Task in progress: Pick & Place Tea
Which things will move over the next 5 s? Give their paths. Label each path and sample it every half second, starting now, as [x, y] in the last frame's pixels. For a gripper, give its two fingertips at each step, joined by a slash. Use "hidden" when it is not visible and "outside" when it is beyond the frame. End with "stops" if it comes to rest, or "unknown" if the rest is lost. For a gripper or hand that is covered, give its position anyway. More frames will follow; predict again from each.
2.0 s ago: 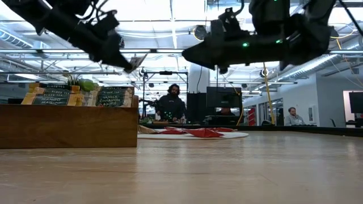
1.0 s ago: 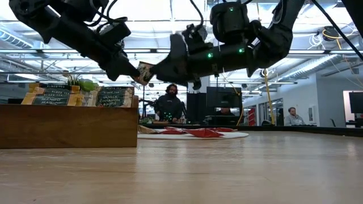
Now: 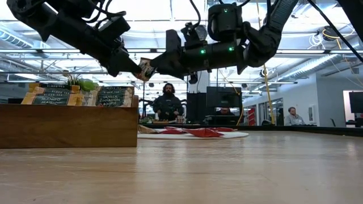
vanilla cinnamon apple tea packet: [145, 70] [166, 68] [183, 65] [196, 60] [195, 53] [181, 47] [177, 50] [149, 41] [115, 30] [112, 50] [110, 63]
robot's left gripper: [142, 69]/[142, 69] [137, 56]/[138, 57] [141, 33]/[142, 30] [169, 35]/[167, 30] [183, 42]/[171, 21] [189, 48]/[181, 30] [188, 46]/[184, 37] [159, 45]/[159, 45] [99, 23]/[98, 23] [96, 55]/[96, 55] [114, 58]/[114, 58]
robot's right gripper: [151, 65]/[155, 69] [162, 70]/[162, 70] [200, 47]/[200, 47] [217, 59]/[217, 59] [203, 46]/[203, 46] [186, 40]/[186, 40] [186, 40]/[186, 40] [210, 55]/[209, 56] [204, 62]/[204, 61] [186, 55]/[187, 55] [148, 40]/[148, 48]

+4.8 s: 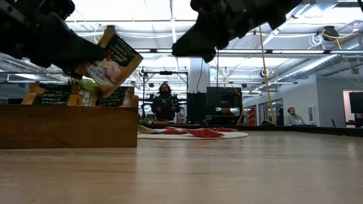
vanilla cinnamon apple tea packet: [109, 62] [111, 66] [113, 69] [115, 67] [116, 55] [117, 42] [110, 72] [106, 91] [105, 97] [104, 103] [103, 105]
robot's left gripper: [108, 52]/[108, 52] [115, 57]/[115, 57] [114, 57]/[114, 57] [114, 58]/[114, 58] [113, 32]/[111, 27] [105, 15]/[102, 11] [111, 24]/[109, 22] [110, 26]/[109, 24] [110, 26]/[109, 24] [102, 69]/[99, 63] [112, 93]/[110, 90]
robot's right gripper: [170, 49]/[170, 53] [140, 63]/[141, 69] [134, 64]/[135, 67] [132, 64]/[132, 64] [140, 64]/[140, 64] [137, 43]/[137, 43] [130, 91]/[130, 91] [135, 93]/[134, 92] [123, 76]/[123, 75] [174, 53]/[174, 53] [188, 66]/[187, 64]

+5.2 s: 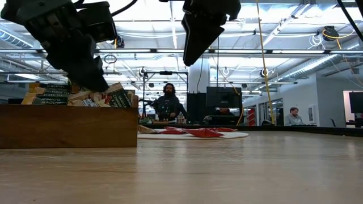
vanilla cinnamon apple tea packet: [103, 105] [105, 94] [107, 83] [108, 72] [124, 78] [133, 87] [136, 104] [136, 104] [136, 104] [136, 108] [136, 111]
wooden tea box with packets: [67, 125] [71, 125] [75, 125] [79, 125] [79, 125] [81, 125] stops
robot's left gripper: [113, 93]/[111, 89] [110, 92]/[109, 92] [114, 66]/[114, 66] [101, 59]/[101, 59] [113, 69]/[113, 69] [128, 74]/[128, 74] [127, 84]/[127, 83] [122, 32]/[123, 27] [143, 42]/[143, 42] [152, 103]/[152, 103] [145, 107]/[145, 107]
robot's right gripper: [189, 69]/[188, 68] [186, 69]/[185, 67] [185, 68]/[185, 67] [182, 45]/[184, 42] [184, 42]/[187, 38] [189, 39]/[193, 36] [196, 32]/[199, 33] [208, 54]/[210, 52] [218, 65]/[222, 61] [216, 55]/[219, 52] [216, 54]/[220, 50]

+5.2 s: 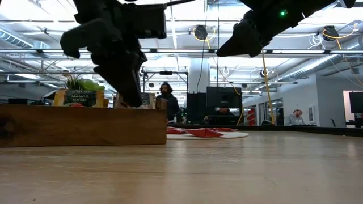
vanilla cinnamon apple tea packet: [136, 112] [139, 113] [130, 113] [118, 113] [113, 113] [110, 112] [109, 111] stops
wooden tea box with packets: [83, 125] [86, 126] [82, 125] [75, 125] [70, 124] [67, 125] stops
robot's left gripper: [143, 107]/[143, 107] [136, 135]/[136, 135] [131, 134]/[131, 134] [124, 130]/[124, 130] [121, 121]/[121, 121] [104, 130]/[103, 130] [118, 100]/[116, 101] [102, 80]/[104, 80] [74, 114]/[85, 116] [53, 128]/[64, 133] [52, 135]/[59, 139]
robot's right gripper: [216, 54]/[220, 50] [216, 53]/[219, 50] [216, 53]/[219, 50] [216, 53]/[219, 50] [216, 53]/[219, 50] [216, 53]/[219, 50] [216, 53]/[219, 50] [216, 50]/[219, 46] [208, 62]/[210, 59] stops

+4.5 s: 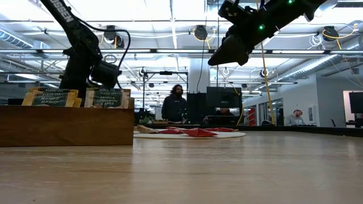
vanilla cinnamon apple tea packet: hidden hidden hidden [146, 75] [161, 71] [163, 74] [161, 78] [170, 70] [182, 63] [187, 59] [186, 57]
robot's left gripper: [53, 128]/[64, 133] [52, 135]/[59, 139] [62, 124]/[62, 125] [133, 88]/[133, 88] [163, 75]/[163, 75] [162, 81]/[162, 81] [160, 82]/[160, 82] [159, 78]/[161, 80] [161, 45]/[160, 43] [172, 43]/[170, 37] [185, 47]/[181, 32]
robot's right gripper: [208, 62]/[210, 59] [206, 63]/[207, 60] [206, 62]/[207, 59] [195, 57]/[198, 59] [197, 56]/[199, 61] [171, 61]/[175, 68] [162, 67]/[166, 74] [168, 67]/[168, 67] [190, 46]/[190, 46] [191, 50]/[191, 50] [190, 46]/[190, 46]

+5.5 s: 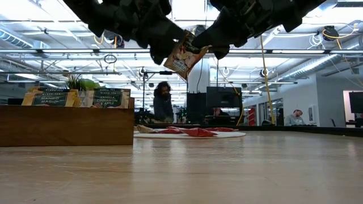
vanilla cinnamon apple tea packet: [186, 55] [185, 56] [185, 56] [184, 56] [183, 55] [184, 56] [164, 35] [111, 49] [111, 74] [111, 98] [107, 111]
robot's left gripper: [189, 51]/[185, 36] [190, 47]/[185, 35] [184, 16]/[184, 16] [178, 48]/[178, 44] [182, 47]/[178, 34] [188, 47]/[186, 40] [170, 21]/[170, 21] [113, 32]/[113, 32] [117, 66]/[117, 66] [117, 77]/[117, 77] [117, 60]/[112, 56]
robot's right gripper: [190, 45]/[190, 45] [190, 45]/[190, 45] [188, 53]/[188, 54] [188, 45]/[188, 46] [188, 46]/[188, 46] [188, 46]/[188, 46] [190, 50]/[190, 50] [185, 38]/[185, 38] [182, 33]/[182, 33] stops

